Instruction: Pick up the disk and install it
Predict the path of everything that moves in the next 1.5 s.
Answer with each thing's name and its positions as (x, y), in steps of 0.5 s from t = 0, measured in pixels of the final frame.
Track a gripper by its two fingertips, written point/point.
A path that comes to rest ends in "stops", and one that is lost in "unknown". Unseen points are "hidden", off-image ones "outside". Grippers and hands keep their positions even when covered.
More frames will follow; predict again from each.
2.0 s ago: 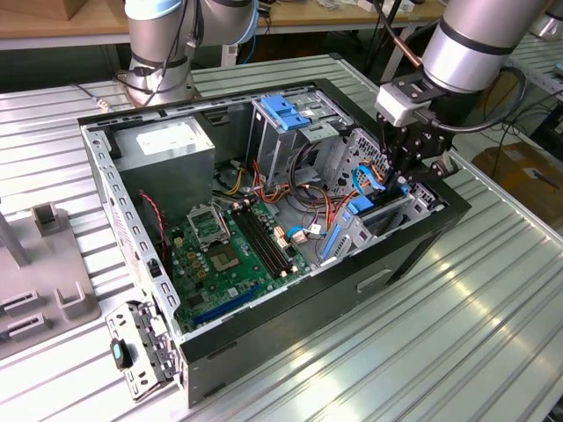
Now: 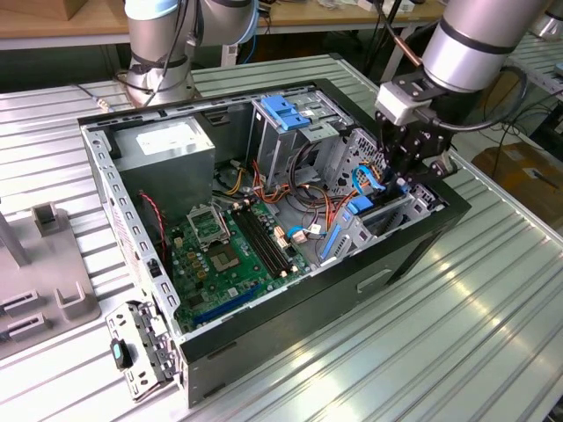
gripper: (387, 179)/(393, 186) (393, 169)/(399, 176) (394, 167)/(401, 173) (390, 169)/(396, 175)

